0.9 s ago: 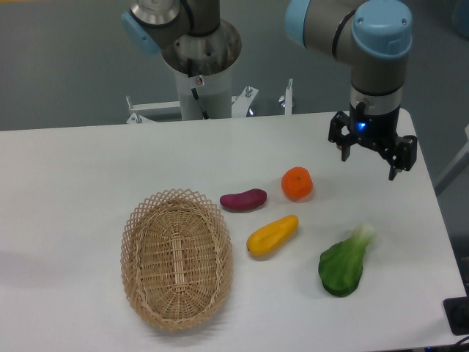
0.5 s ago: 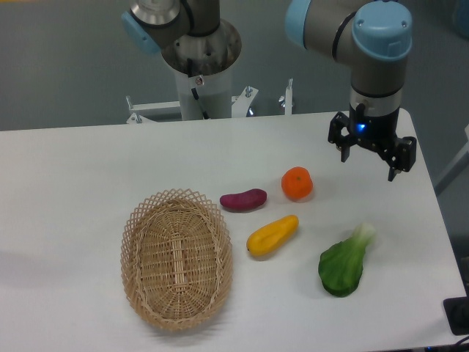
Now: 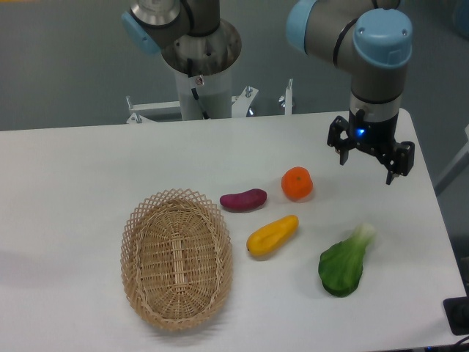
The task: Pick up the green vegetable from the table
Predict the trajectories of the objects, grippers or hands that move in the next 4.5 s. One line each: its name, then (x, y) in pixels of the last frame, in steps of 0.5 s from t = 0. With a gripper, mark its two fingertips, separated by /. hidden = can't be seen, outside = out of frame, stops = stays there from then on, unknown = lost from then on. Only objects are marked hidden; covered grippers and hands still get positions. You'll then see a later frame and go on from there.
green bok choy: (344, 263) (344, 263) (344, 263) (344, 263) (344, 263) (344, 263) (346, 264) (350, 264) (321, 259) (313, 239)
gripper: (387, 181)/(345, 163) (385, 198)/(345, 178) (394, 229)/(357, 209) (386, 240)/(354, 217) (380, 243)/(349, 220) (378, 248)/(349, 226) (369, 244)/(358, 236) (383, 241)/(371, 233) (344, 236)/(330, 229) (338, 212)/(324, 205)

